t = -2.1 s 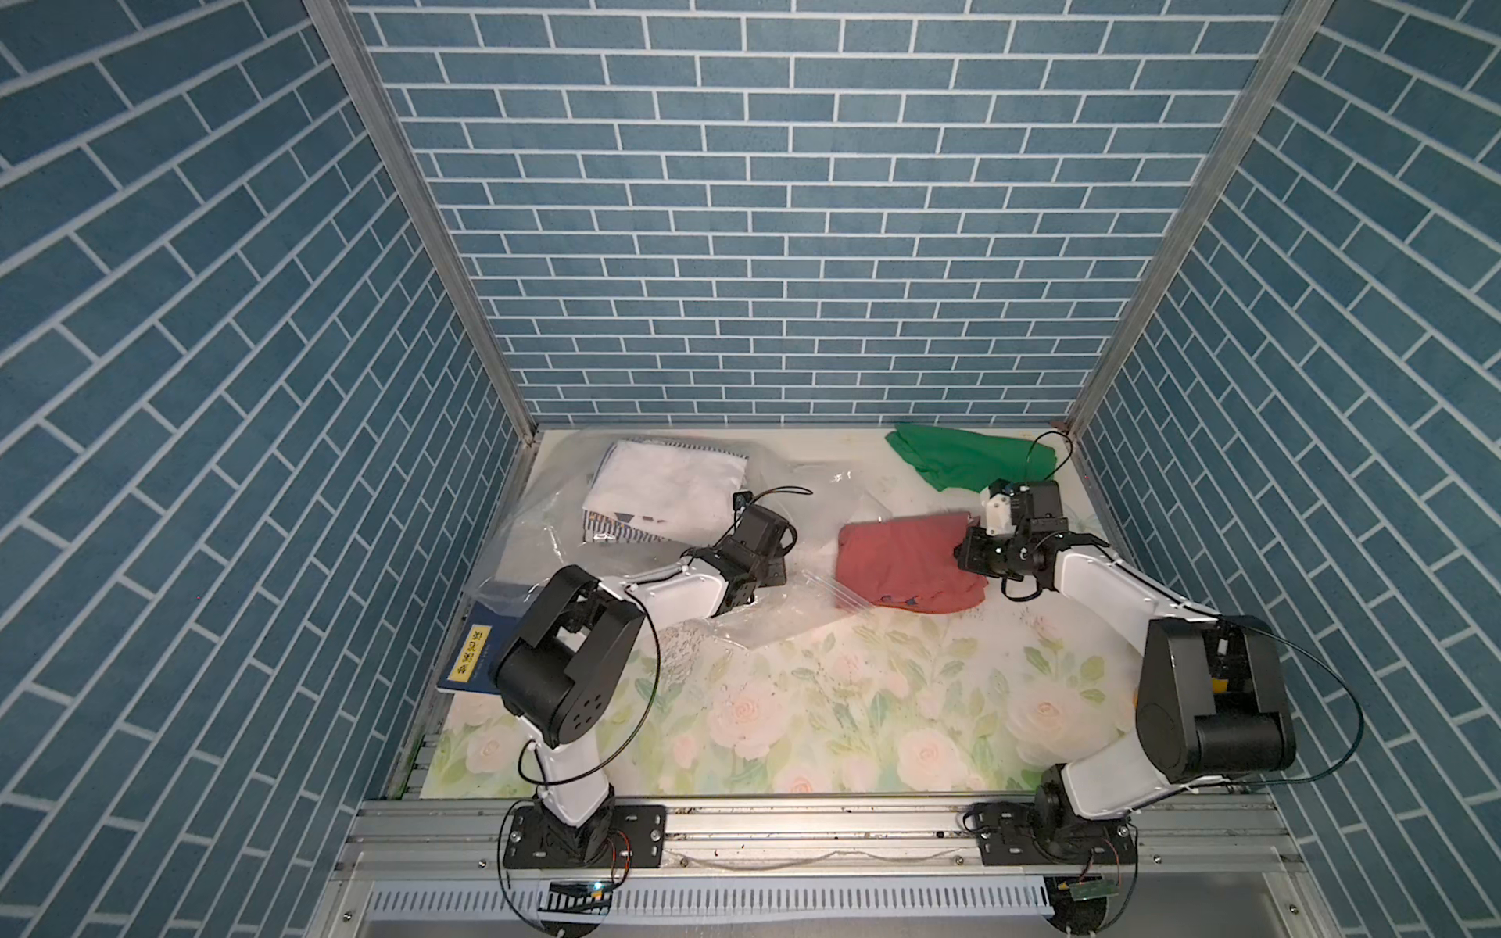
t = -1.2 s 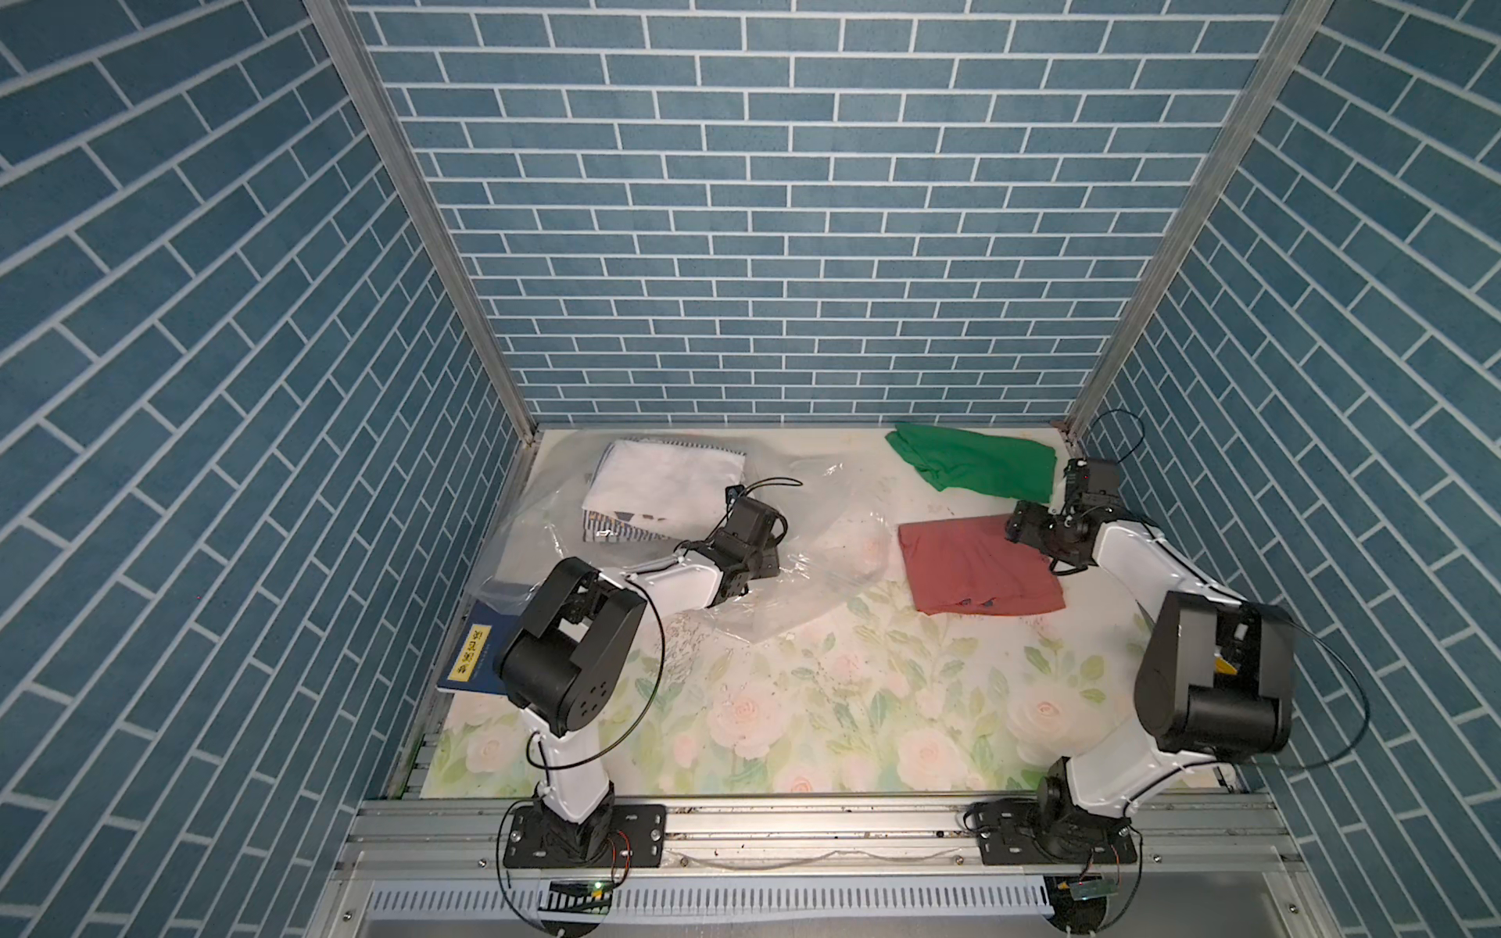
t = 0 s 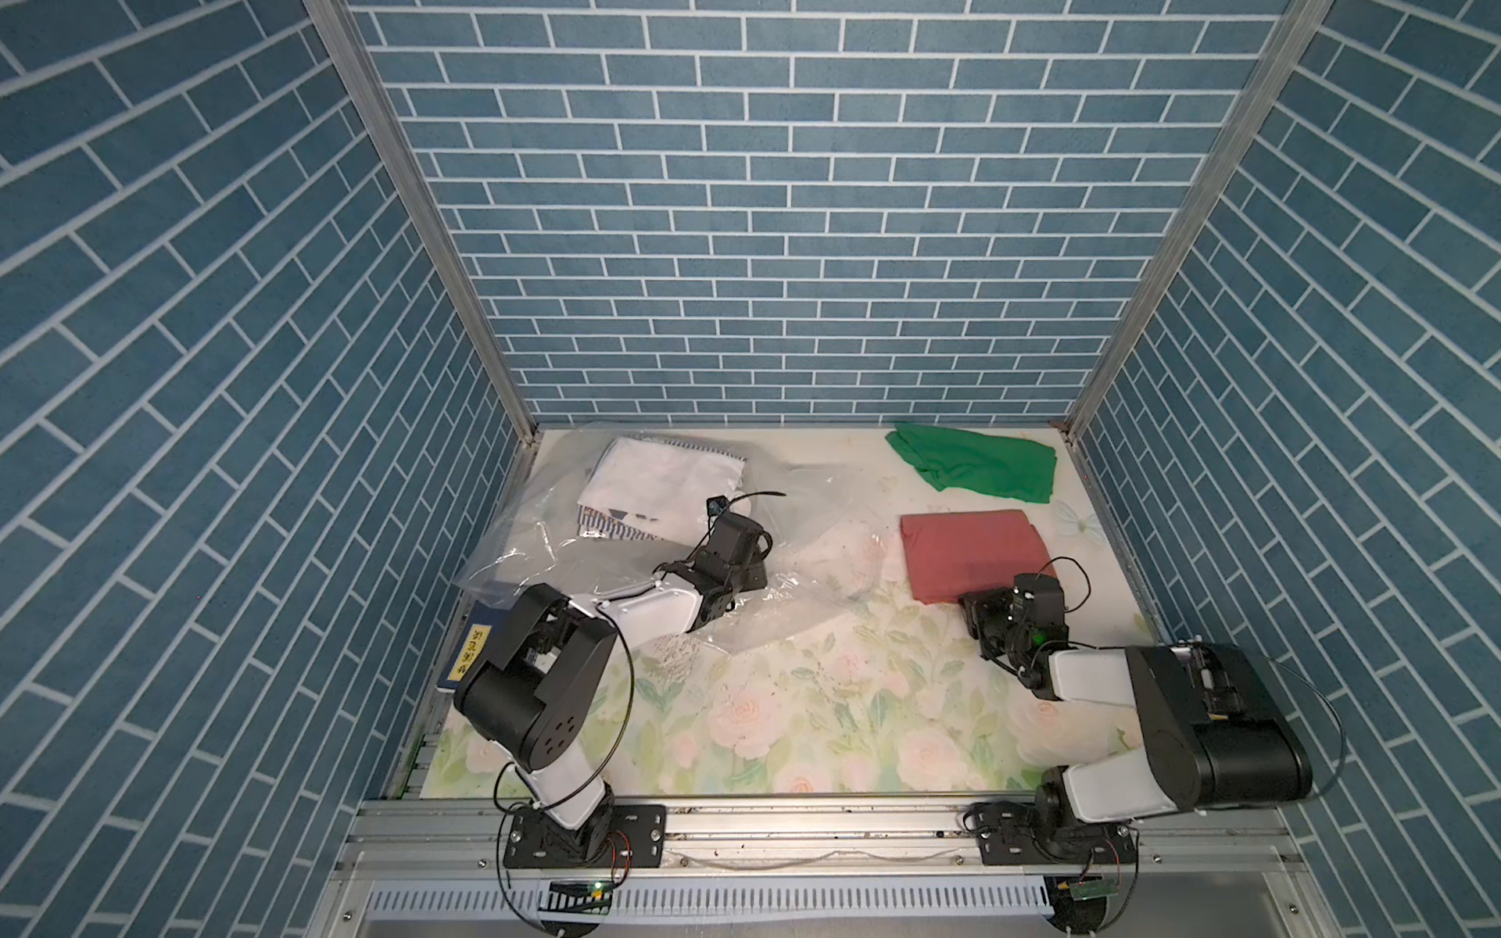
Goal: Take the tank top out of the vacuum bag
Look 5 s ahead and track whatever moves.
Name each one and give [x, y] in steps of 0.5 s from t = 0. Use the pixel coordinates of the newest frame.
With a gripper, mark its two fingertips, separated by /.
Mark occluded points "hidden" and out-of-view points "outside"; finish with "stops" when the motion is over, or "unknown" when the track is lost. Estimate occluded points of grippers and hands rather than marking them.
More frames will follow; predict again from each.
white folded garment: [659, 488] [659, 488] [659, 488] [660, 488] [661, 490] [671, 498] [677, 501] [679, 504] [680, 506] [688, 522] [697, 541]
navy and white striped tank top: [659, 492] [659, 492] [659, 492] [659, 493] [659, 495] [668, 500] [675, 506] [676, 508] [678, 511] [685, 526] [693, 544]
robot's left gripper: [744, 560]/[744, 560] [749, 568]/[750, 568] [765, 571]/[766, 570] [784, 564]/[785, 564] [815, 544]/[816, 543] [847, 547]/[848, 546] [859, 549]/[860, 549] [858, 549]/[859, 549] [856, 550]/[857, 550] stops
robot's right gripper: [963, 603]/[964, 604] [970, 582]/[970, 582] [970, 533]/[985, 550] [867, 525]/[886, 535] [789, 528]/[803, 537] [780, 530]/[792, 541] [769, 529]/[784, 539] [765, 525]/[783, 535] [733, 528]/[750, 537] [713, 523]/[717, 526] [740, 553]/[742, 554]

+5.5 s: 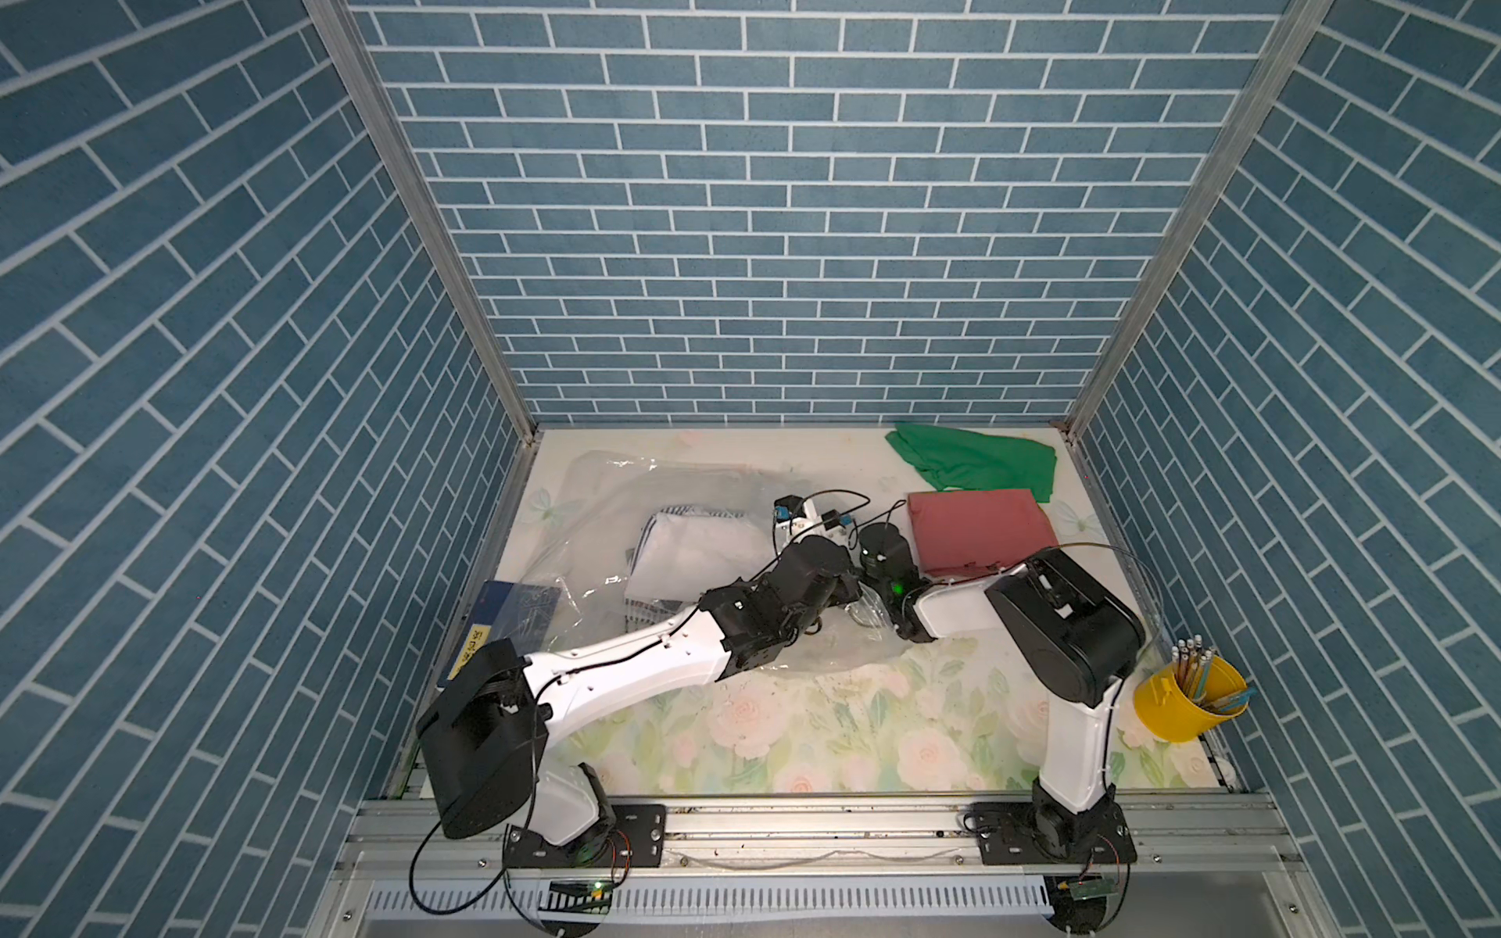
white folded garment: [706, 560] [732, 560] [758, 559] [779, 558] stops
navy and white striped tank top: [701, 563] [727, 562] [753, 561] [774, 560] stops
robot's left gripper: [846, 555]/[847, 555] [839, 561]/[839, 561] [837, 571]/[838, 571] [824, 593]/[826, 593] stops
robot's right gripper: [777, 579]/[779, 580] [845, 579]/[847, 580] [856, 552]/[871, 559] [851, 546]/[867, 553] [841, 543]/[851, 548] [845, 547]/[860, 556] [851, 551]/[868, 562] [844, 545]/[854, 553] [842, 549]/[857, 562] [832, 550]/[838, 555] [835, 559]/[841, 563]

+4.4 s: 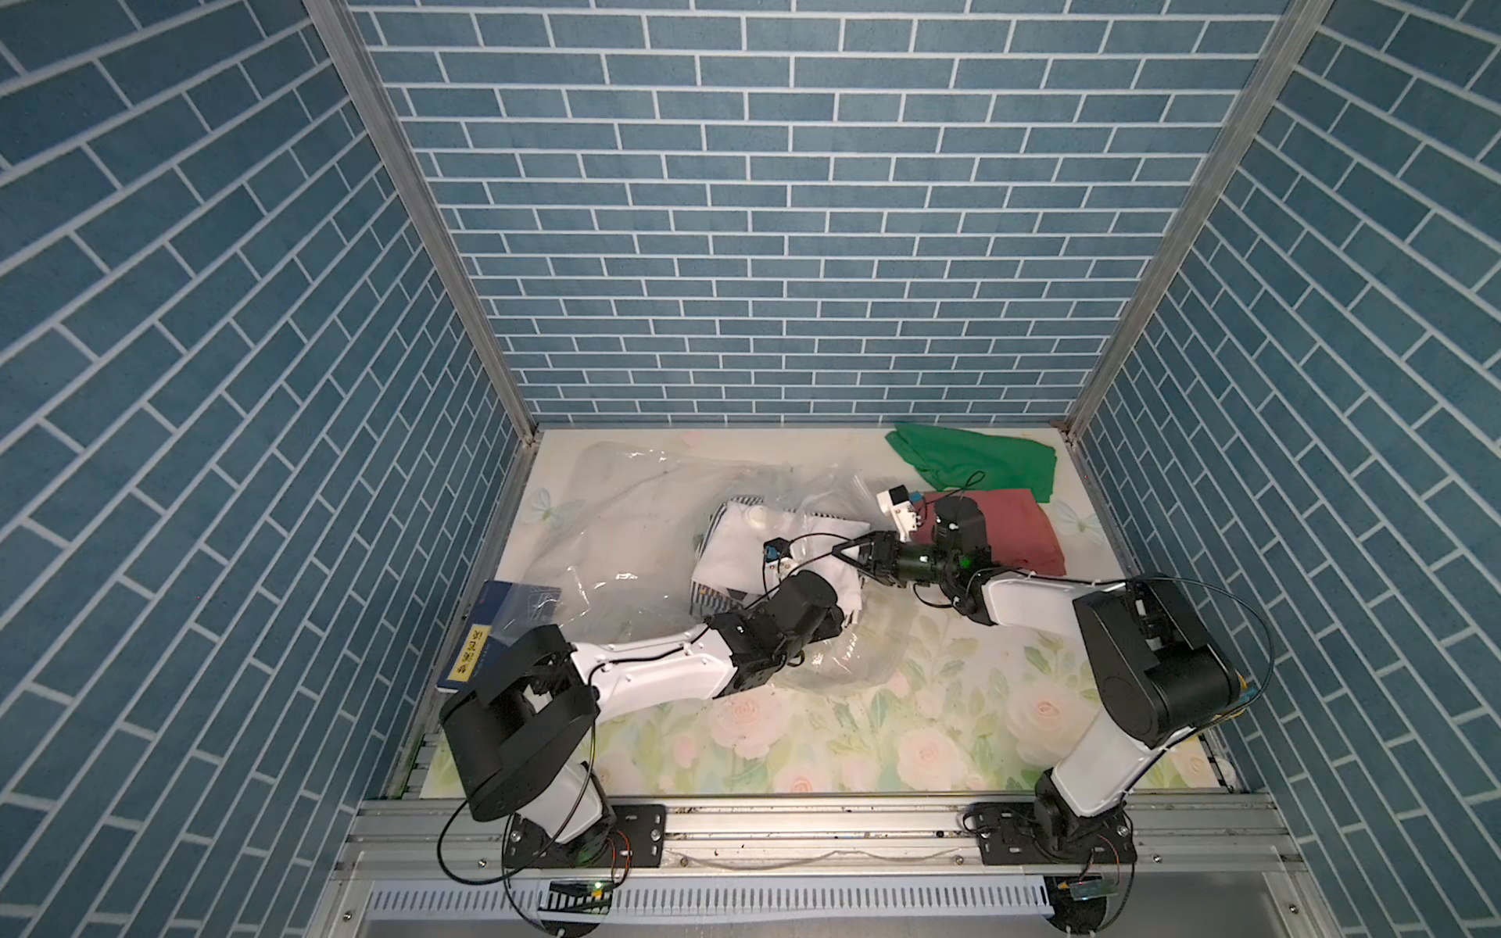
clear plastic vacuum bag: [711, 560] [709, 559] [708, 558] [708, 558] [707, 558] [706, 558] [692, 552] [682, 542] [685, 532] [689, 522] [691, 521]
white folded garment: [776, 558] [776, 558] [776, 556] [775, 558] [772, 558] [798, 557] [832, 562] [870, 580] [915, 606] [960, 632] [981, 637]
robot's left gripper: [825, 600]/[826, 600] [821, 602]/[822, 602] [820, 601]/[821, 601] [819, 601]/[820, 601] [820, 600]/[821, 600] [812, 598]/[813, 598] [778, 592]/[779, 592] [726, 567]/[727, 567] [699, 533]/[700, 532] [705, 525]/[706, 525] [694, 515]/[695, 515]
robot's right gripper: [833, 552]/[841, 557] [833, 558]/[842, 563] [830, 551]/[830, 551] [825, 549]/[831, 551] [820, 560]/[820, 560] [831, 546]/[832, 546] [872, 544]/[873, 544] [916, 562]/[917, 562] [971, 613]/[972, 613] [1012, 633]/[1013, 634] [1032, 606]/[1064, 626]

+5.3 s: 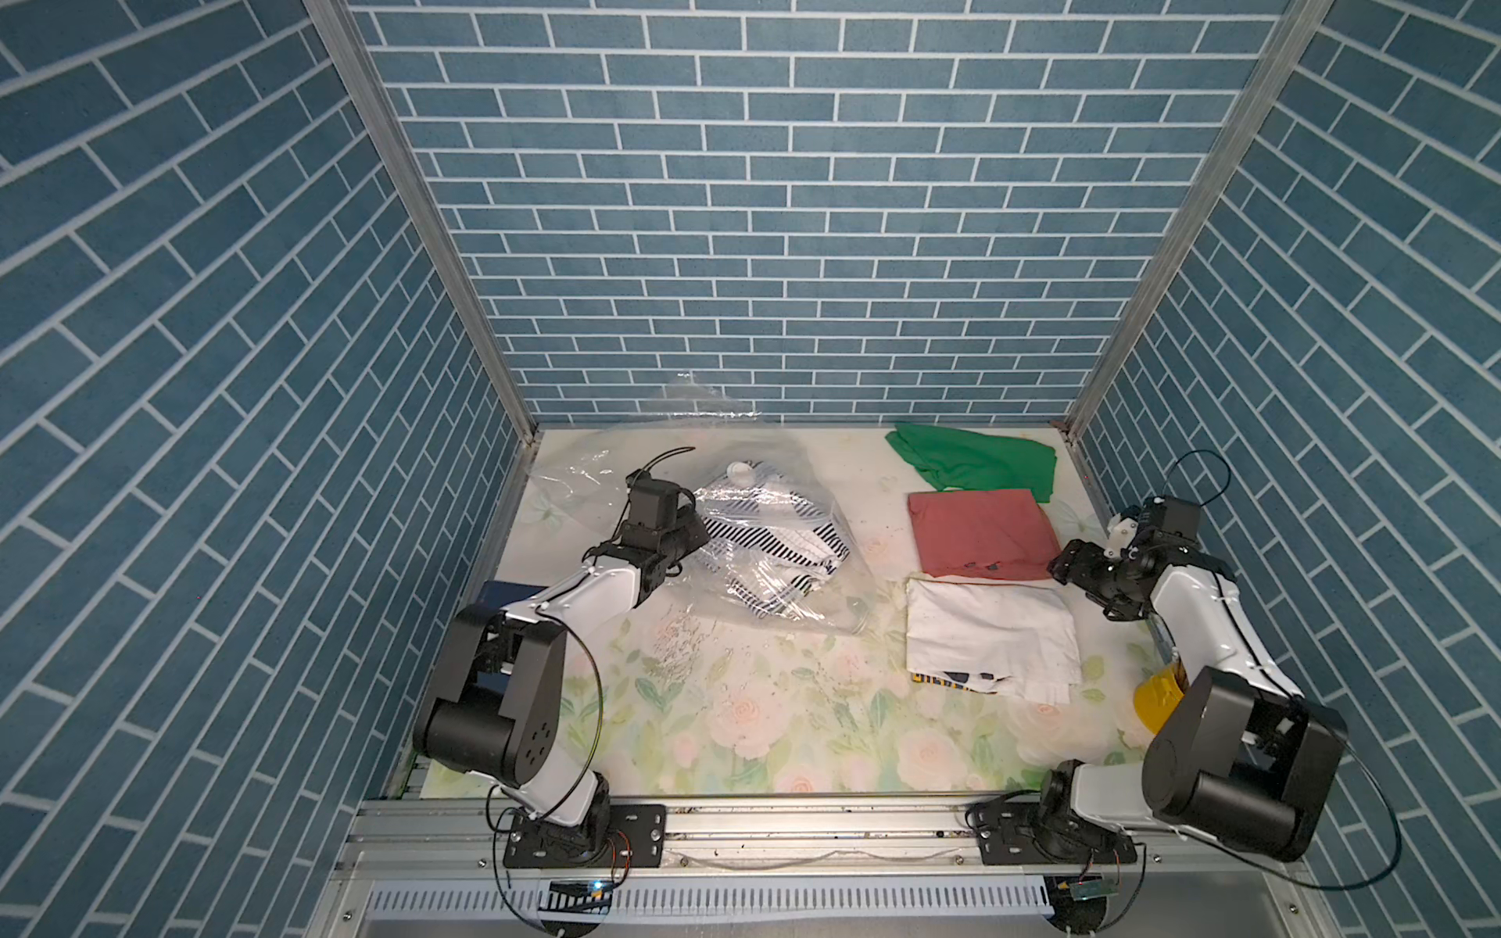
clear plastic vacuum bag: [692, 521] [694, 521] [697, 521] [697, 521] [697, 523] [690, 520] [671, 519] [657, 524] stops
navy and white striped tank top: [769, 544] [770, 543] [770, 541] [766, 539] [765, 539] [761, 537] [745, 532] [729, 532] stops
robot's left gripper: [693, 525]/[694, 525] [707, 526]/[708, 526] [716, 539]/[717, 538] [738, 553]/[739, 552] [772, 550]/[773, 550] [766, 554]/[766, 554] [743, 568]/[745, 567] stops
robot's right gripper: [1052, 569]/[1093, 593] [990, 628]/[1014, 656] [976, 613]/[999, 640] [988, 588]/[1011, 613] [911, 547]/[931, 563] [887, 576]/[891, 578] [836, 511]/[837, 511] [853, 512]/[869, 521] [799, 533]/[819, 547] [789, 539]/[806, 553] [782, 543]/[798, 557]

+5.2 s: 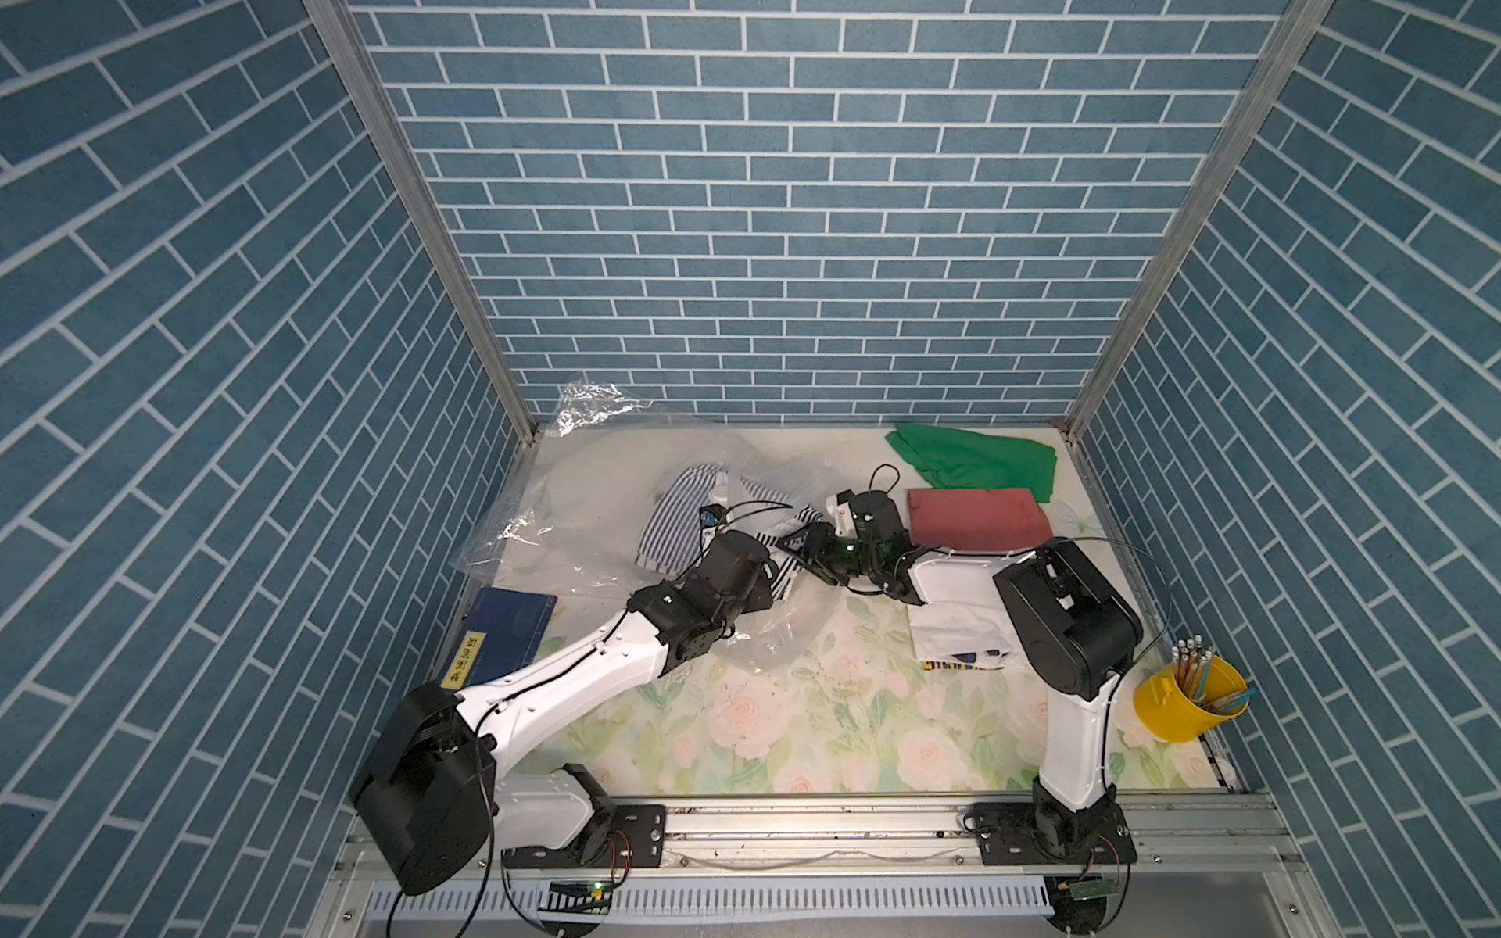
navy and white striped tank top: [727, 532] [727, 532] [727, 532] [725, 532] [721, 532] [716, 530] [715, 530] [715, 530] [727, 534] [748, 541] [784, 556]
robot's right gripper: [778, 545]/[794, 559] [783, 547]/[800, 564] [778, 541]/[791, 557] [771, 521]/[783, 534] [770, 531]/[785, 547] [770, 536]/[770, 537] [764, 529]/[765, 530] [749, 528]/[764, 539] [755, 534]/[755, 535] [777, 531]/[778, 532] [819, 543]/[820, 544]

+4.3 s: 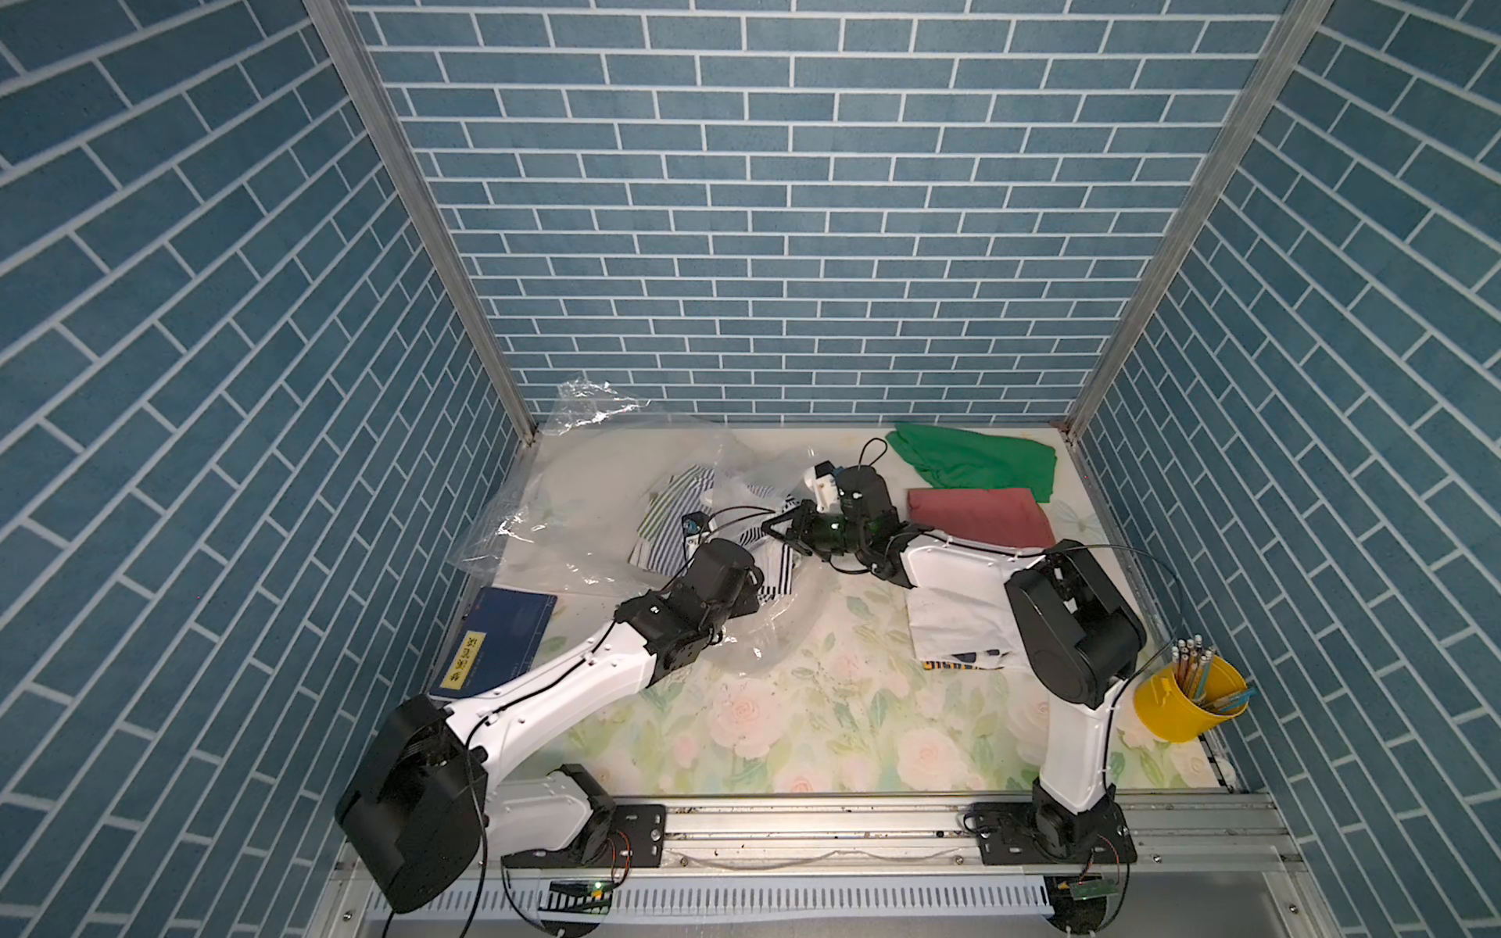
navy and white striped tank top: [734, 537] [765, 546] [805, 569] [853, 596] [922, 622] [946, 623] [966, 622] [982, 621] stops
robot's right gripper: [764, 529]/[765, 530] [799, 538]/[800, 539] [839, 551]/[840, 551] [899, 589]/[900, 589] [949, 591]/[950, 591] [975, 586]/[977, 586] [1005, 581]/[1007, 581] [1035, 594]/[1036, 595] [1043, 605]/[1051, 607] [1035, 559]/[1092, 577] [992, 596]/[1040, 629]

